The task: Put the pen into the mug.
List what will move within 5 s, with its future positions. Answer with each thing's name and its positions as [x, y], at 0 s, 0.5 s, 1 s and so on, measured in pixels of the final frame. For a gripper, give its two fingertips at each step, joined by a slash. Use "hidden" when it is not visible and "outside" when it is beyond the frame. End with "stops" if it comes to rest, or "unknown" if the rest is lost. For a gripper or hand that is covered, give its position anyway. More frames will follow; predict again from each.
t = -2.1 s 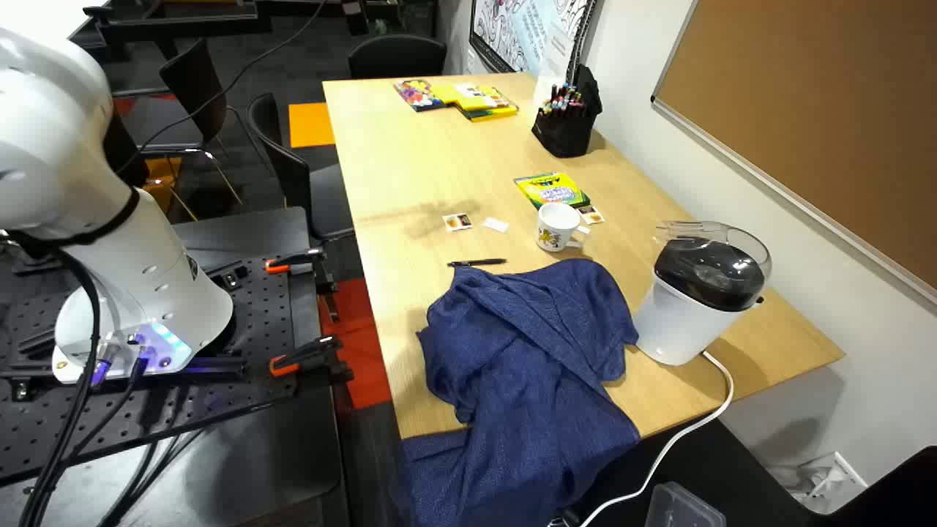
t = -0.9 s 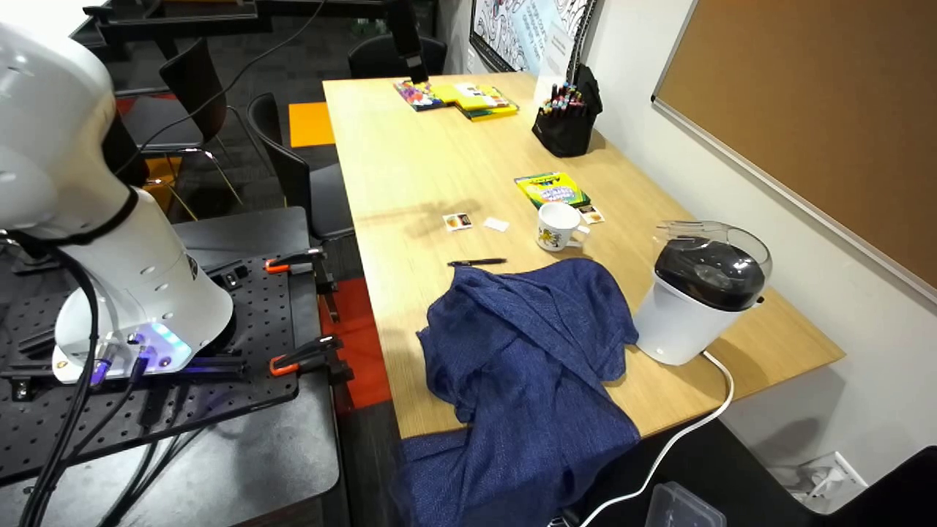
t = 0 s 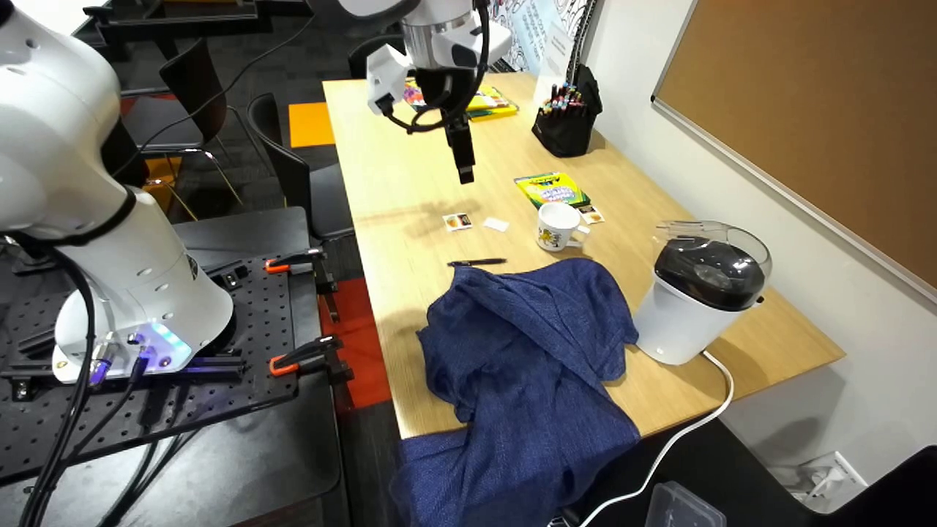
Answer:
gripper: [470, 180]/[460, 150] [480, 200]/[469, 171] [491, 219]/[479, 192] [498, 233]/[486, 207] [496, 236]/[485, 209] [491, 253]/[482, 226] [495, 260]/[489, 233] [493, 262]/[490, 242] [490, 265]/[487, 251] stops

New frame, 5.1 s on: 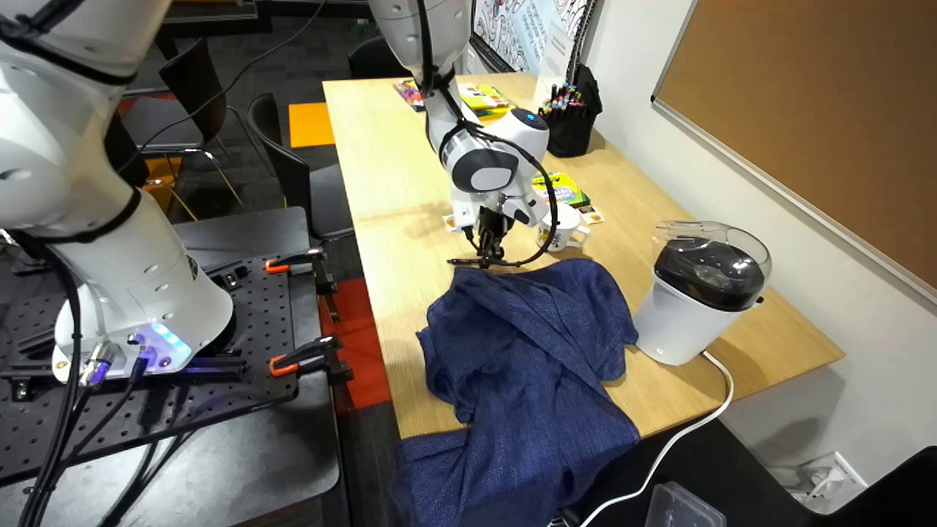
black pen: [477, 262] [478, 264] [480, 262] [491, 248] [510, 231] [506, 216] [486, 211] [479, 217] [485, 222] [494, 222] [515, 216]
gripper: [485, 268]/[482, 256] [483, 270]/[481, 263] [483, 267]/[482, 263] [495, 251]/[494, 248] [516, 234]/[515, 231] [516, 218]/[515, 215] [491, 212]/[489, 209] [482, 223]/[481, 220] [495, 225]/[493, 221] [497, 225]/[495, 222] [524, 218]/[521, 215]

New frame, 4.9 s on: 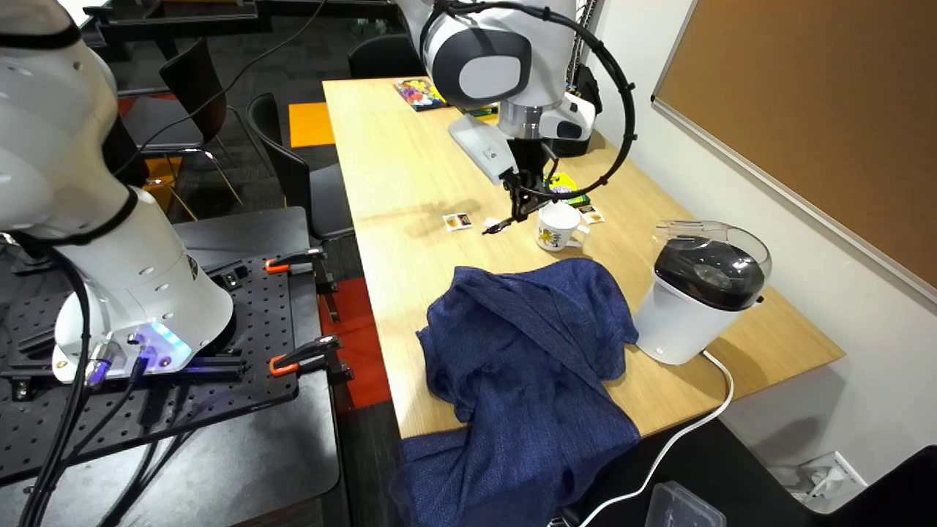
black pen: [514, 218] [521, 204] [527, 198] [530, 196] hidden hidden hidden hidden hidden hidden hidden
gripper: [522, 220]/[519, 216] [527, 203]/[523, 200] [534, 198]/[530, 195] [539, 190]/[534, 188] [550, 172]/[545, 171] [559, 161]/[554, 160] [561, 156]/[556, 155] [572, 130]/[566, 130] [583, 122]/[577, 122] [578, 135]/[573, 134] [583, 144]/[578, 142]

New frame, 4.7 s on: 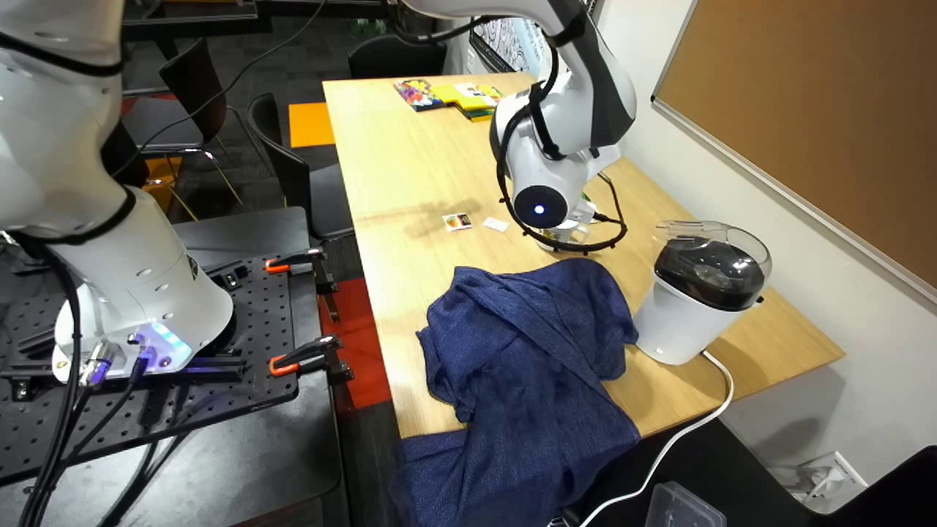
gripper: [580, 136]/[575, 135] [581, 152]/[576, 151] [569, 176]/[565, 174] [572, 181]/[567, 180] [567, 190]/[563, 189] [571, 195]/[554, 191] [582, 197]/[545, 188] [582, 196]/[544, 187] [577, 208]/[540, 199] [576, 216]/[540, 205] [587, 184]/[548, 180]

